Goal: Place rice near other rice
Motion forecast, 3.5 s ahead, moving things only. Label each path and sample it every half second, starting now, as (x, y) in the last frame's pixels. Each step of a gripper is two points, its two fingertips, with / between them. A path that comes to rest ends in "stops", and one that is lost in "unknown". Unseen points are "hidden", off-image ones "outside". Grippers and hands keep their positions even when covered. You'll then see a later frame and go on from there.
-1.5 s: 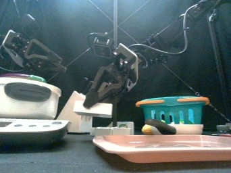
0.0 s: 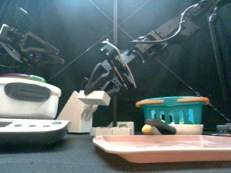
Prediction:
white rice box: (94, 98) (97, 97) (99, 97) (110, 102) (127, 108) (127, 116) (127, 125) (126, 129)
right gripper: (86, 94)/(96, 97) (89, 94)/(100, 97) (91, 94)/(102, 98) (103, 100)/(115, 103) (121, 108)/(132, 109) (120, 115)/(133, 117) (119, 123)/(133, 124) (119, 127)/(134, 129)

